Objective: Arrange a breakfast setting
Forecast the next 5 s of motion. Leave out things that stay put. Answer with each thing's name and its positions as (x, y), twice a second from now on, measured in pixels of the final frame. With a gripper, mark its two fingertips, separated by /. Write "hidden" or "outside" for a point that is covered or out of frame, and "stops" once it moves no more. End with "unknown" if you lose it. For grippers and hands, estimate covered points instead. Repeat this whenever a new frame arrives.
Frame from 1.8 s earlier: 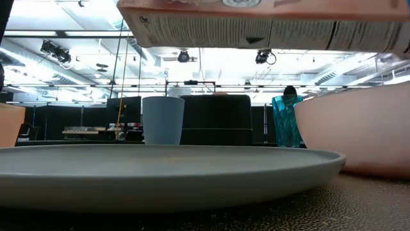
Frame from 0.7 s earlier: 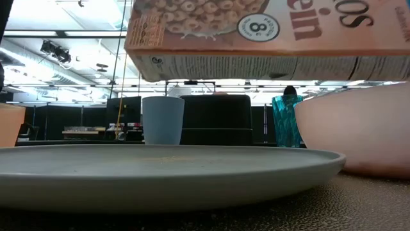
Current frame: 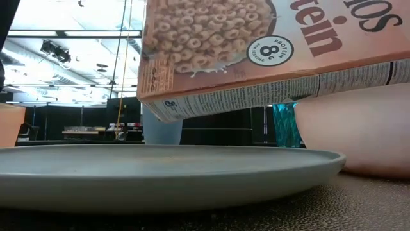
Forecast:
Cheerios Protein cereal box: (272, 32) (270, 31) (270, 31) (269, 28) (260, 17) (245, 7) (247, 3) (234, 22) (178, 37) (137, 56) (108, 89)
robot's left gripper: outside outside outside outside outside outside outside outside (162, 9)/(162, 8) (128, 36)/(128, 35) (105, 70)/(106, 69)

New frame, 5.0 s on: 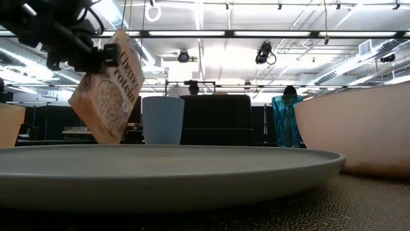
Cheerios Protein cereal box: (108, 89) (93, 92) (87, 92) (89, 93) (87, 94) (89, 91) (87, 91) stops
robot's left gripper: (105, 70)/(106, 69) (91, 77)/(91, 77) (83, 82)/(83, 82) (85, 89)/(88, 90) (85, 89)/(99, 89) (82, 76)/(101, 77) (84, 57)/(101, 58) (84, 46)/(97, 49) (81, 30)/(95, 33) outside outside

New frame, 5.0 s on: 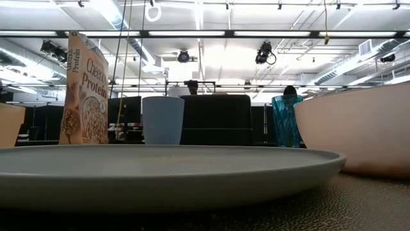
robot's right gripper: outside outside (207, 2)/(211, 12) (207, 44)/(210, 50) (217, 70)/(221, 74) (214, 82)/(217, 85) (215, 86)/(217, 88) (216, 93)/(218, 94) (213, 95)/(215, 97) stops

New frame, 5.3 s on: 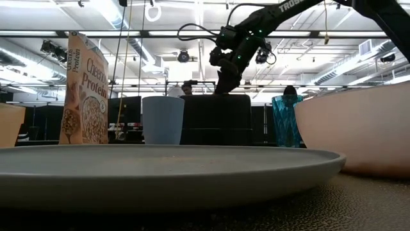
bagel half: (220, 107) (222, 107) (222, 107) (222, 107) (222, 107) (222, 107) (222, 107) (222, 107) (222, 106) (221, 97) (221, 75)
robot's right gripper: (212, 95)/(214, 97) (212, 95)/(214, 97) (212, 95)/(214, 97) (212, 95)/(214, 97) (212, 95)/(214, 97) (212, 95)/(214, 97) (212, 95)/(214, 97) (212, 96)/(213, 97) (212, 96)/(213, 97) (212, 86)/(213, 87) (209, 65)/(211, 67)

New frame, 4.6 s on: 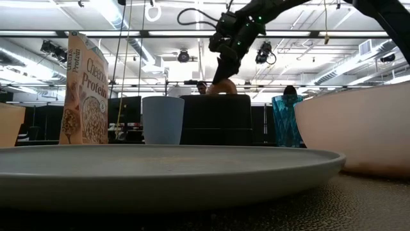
bagel half: (221, 94) (221, 70) (220, 45) (218, 13) (177, 122) (178, 160) (178, 160) (178, 160) (178, 160) (195, 160) (224, 159)
robot's right gripper: (211, 82)/(212, 84) (210, 65)/(211, 66) (214, 54)/(214, 56) outside outside outside (176, 44)/(167, 63) (163, 102)/(154, 110) (169, 106)/(153, 110) (194, 131)/(173, 130) (236, 134)/(215, 133)

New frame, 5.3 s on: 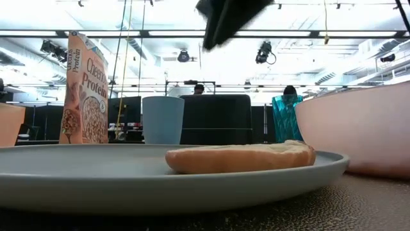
robot's right gripper: (210, 43)/(201, 50) outside outside outside outside outside outside stops

